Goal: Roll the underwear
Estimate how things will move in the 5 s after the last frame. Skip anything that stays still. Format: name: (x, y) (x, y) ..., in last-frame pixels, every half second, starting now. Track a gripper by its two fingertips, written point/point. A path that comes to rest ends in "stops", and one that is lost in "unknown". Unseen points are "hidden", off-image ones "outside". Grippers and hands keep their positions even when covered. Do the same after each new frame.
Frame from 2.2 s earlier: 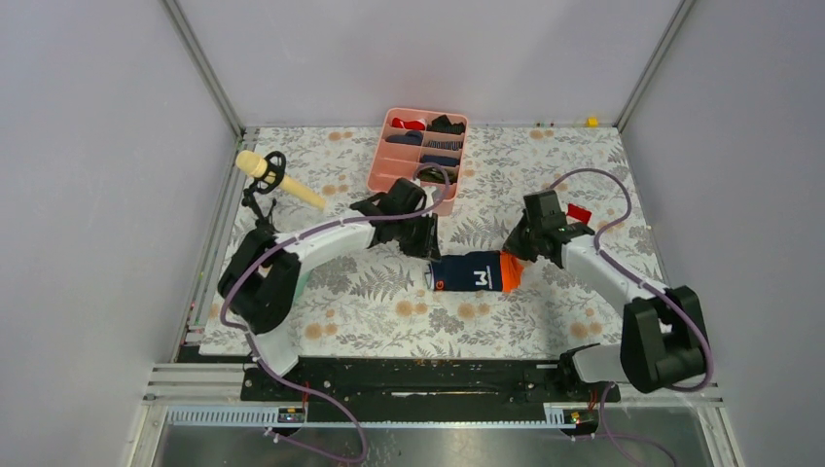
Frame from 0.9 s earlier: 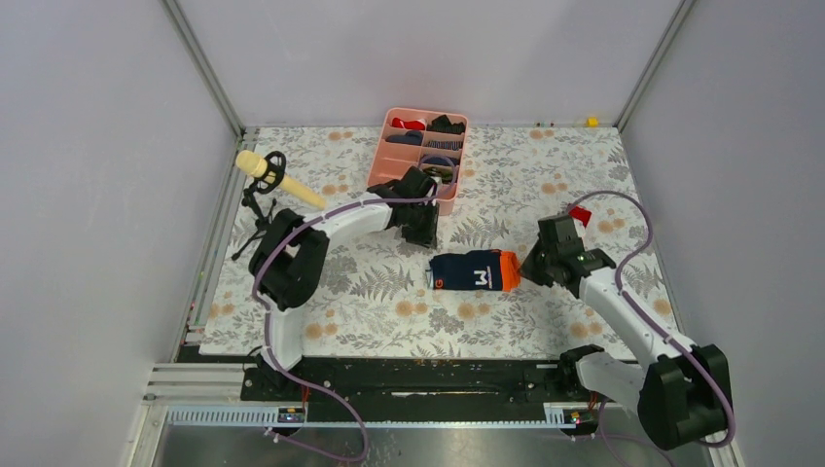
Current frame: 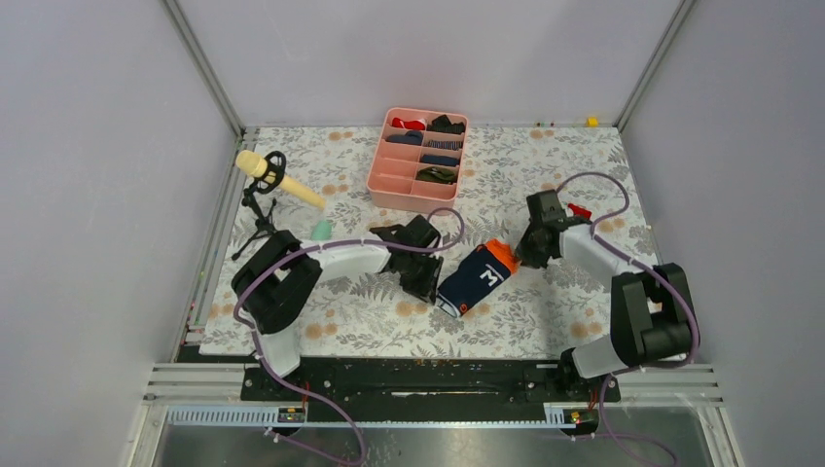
robot's left gripper: (428, 299)/(434, 301) (413, 289)/(419, 290) (387, 250)/(393, 249) (380, 253)/(386, 252) (369, 255)/(375, 254) (369, 255)/(374, 253) (369, 255)/(374, 254) (375, 270)/(381, 268) (383, 277)/(389, 275) stops
robot's right gripper: (518, 260)/(522, 262) (533, 253)/(545, 258) (469, 303)/(481, 298) (444, 314)/(460, 299) (441, 311)/(453, 296) (443, 311)/(453, 299) (445, 302)/(445, 302) (435, 312)/(435, 312) (437, 312)/(451, 298) (440, 315)/(453, 301) (437, 319)/(450, 304)

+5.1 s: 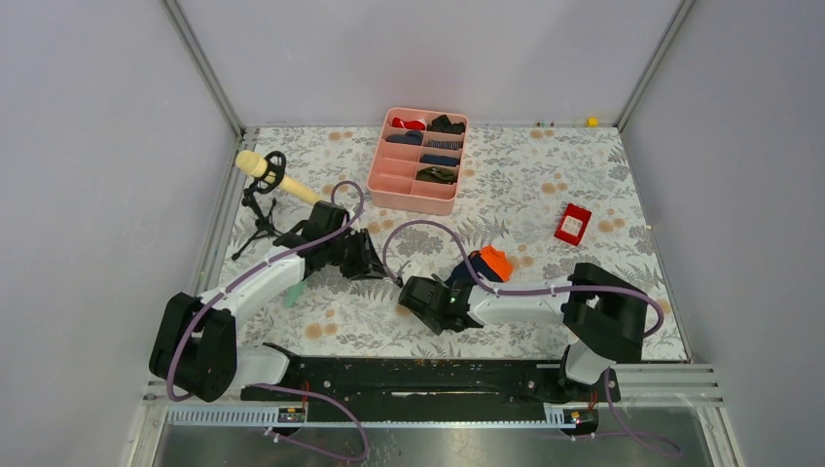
navy and orange underwear: (470, 281) (469, 285) (467, 290) (465, 294) (465, 294) (465, 294) (465, 297) (464, 302) stops
robot's left gripper: (382, 275)/(387, 273) (383, 275)/(388, 273) (395, 309)/(412, 300) (414, 312)/(427, 297) (418, 316)/(436, 300) (425, 322)/(436, 310) (435, 312)/(436, 311) (428, 317)/(429, 316) (425, 322)/(425, 321) stops
robot's right gripper: (437, 318)/(448, 305) (438, 307)/(438, 307) (439, 315)/(439, 315) (437, 322)/(437, 322) (439, 323)/(439, 323) (439, 322)/(439, 322) (438, 325)/(443, 319) (442, 329)/(456, 315) (415, 337)/(432, 317) (421, 339)/(439, 320) (425, 336)/(436, 324)

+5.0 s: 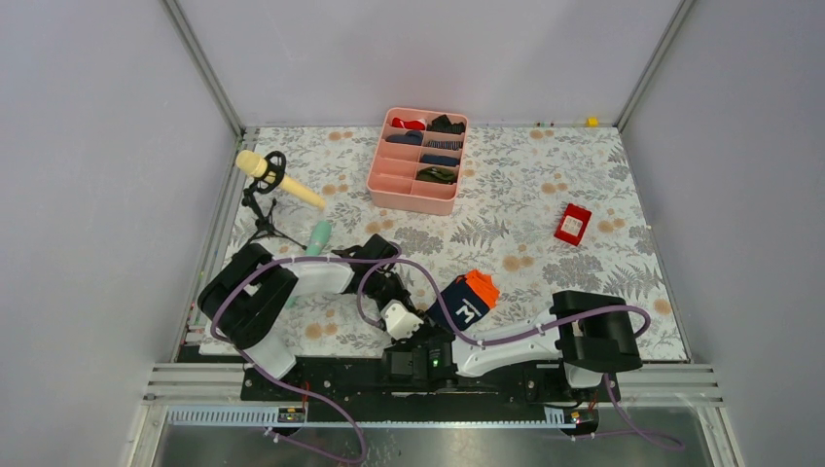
robot's left gripper: (423, 324)/(424, 323) (425, 322)/(426, 321) (425, 321)/(426, 320) (425, 320)/(426, 319) (425, 322)/(432, 315) (418, 313)/(424, 305) (416, 320)/(418, 317) (425, 322)/(427, 320) stops

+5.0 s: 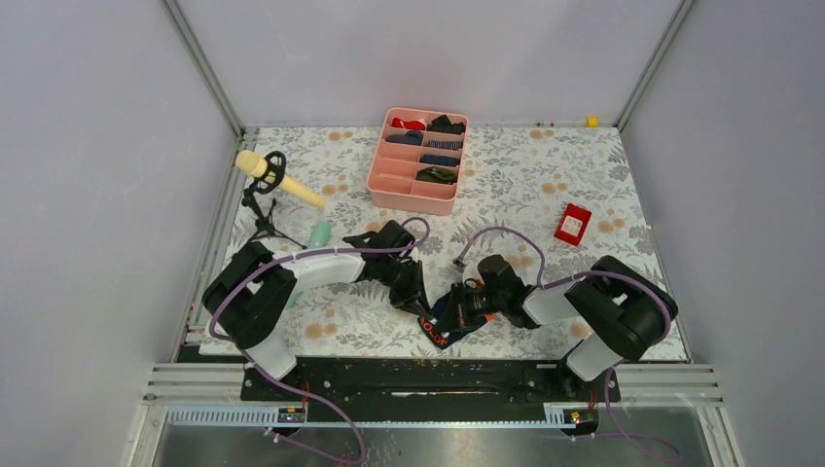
robot's right gripper: (434, 330)/(434, 330) (434, 329)/(434, 329) (436, 328)/(436, 328) (440, 326)/(448, 326) (459, 315)/(459, 315) (450, 322)/(450, 322) (445, 327)/(445, 327) (450, 332)/(450, 332) (447, 328)/(456, 323) (431, 345)/(442, 333) (435, 348)/(445, 337)

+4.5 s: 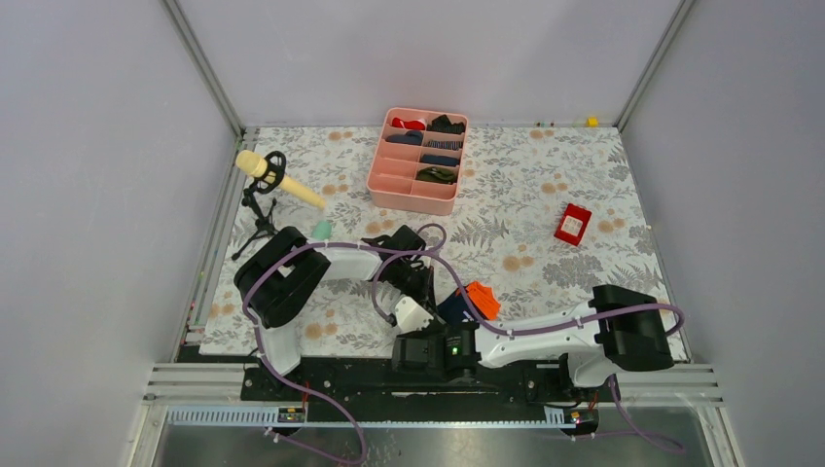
robot's left gripper: (438, 321)/(439, 321) (438, 321)/(439, 321) (439, 322)/(439, 321) (444, 310)/(453, 305) (435, 294)/(443, 288) (411, 318)/(434, 308) (412, 336)/(434, 329) (424, 336)/(439, 327) (422, 333)/(440, 322) (430, 329)/(435, 326) (433, 331)/(435, 330)
robot's right gripper: (431, 345)/(442, 333) (435, 349)/(445, 337) (441, 339)/(444, 335) (448, 338)/(448, 338) (450, 338)/(450, 338) (444, 338)/(444, 338) stops

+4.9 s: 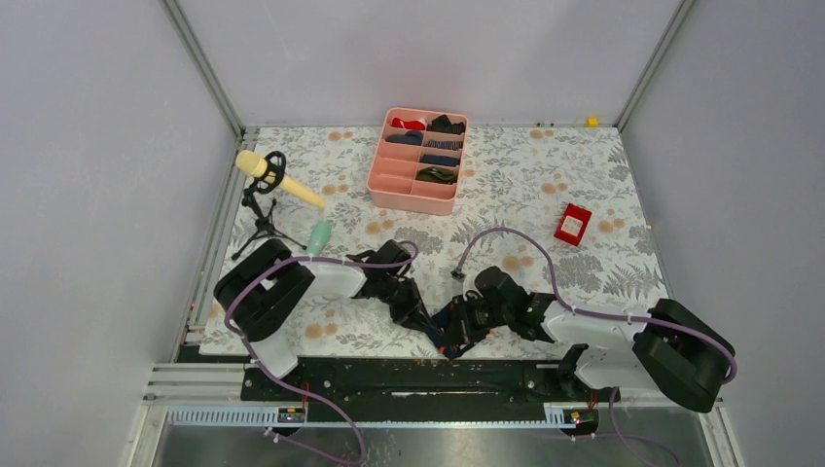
robot's right gripper: (443, 342)/(443, 342) (450, 339)/(460, 334) (428, 349)/(444, 335) (428, 352)/(438, 342) (434, 348)/(435, 347) (432, 342)/(432, 342) (427, 328)/(438, 315) (427, 340)/(438, 324) (429, 339)/(436, 330) stops

